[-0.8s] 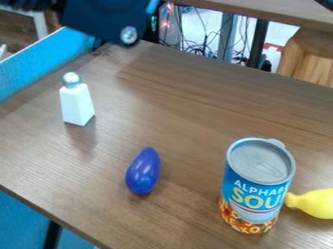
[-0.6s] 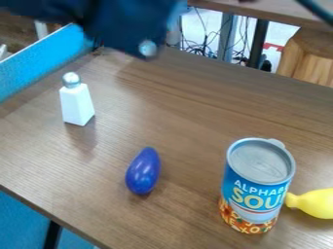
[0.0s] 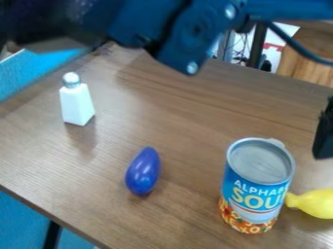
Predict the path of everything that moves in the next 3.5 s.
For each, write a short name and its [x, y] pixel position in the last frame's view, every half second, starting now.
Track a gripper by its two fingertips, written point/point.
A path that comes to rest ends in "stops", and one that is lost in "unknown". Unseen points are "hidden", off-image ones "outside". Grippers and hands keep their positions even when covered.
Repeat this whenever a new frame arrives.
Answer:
yellow toy banana: [322, 203] [319, 194] [313, 189] [280, 134] [184, 109] [161, 115] [138, 121] [131, 125]
alphabet soup can: [256, 186] [256, 186] [255, 186] [242, 189] [238, 190] stops
black robot gripper: [319, 156]/[331, 179] [312, 177]/[331, 202] [305, 182]/[327, 205] [277, 130]/[303, 148] [184, 104]/[208, 114] [159, 111]/[182, 120] [134, 118]/[156, 125] [120, 107]/[148, 113]

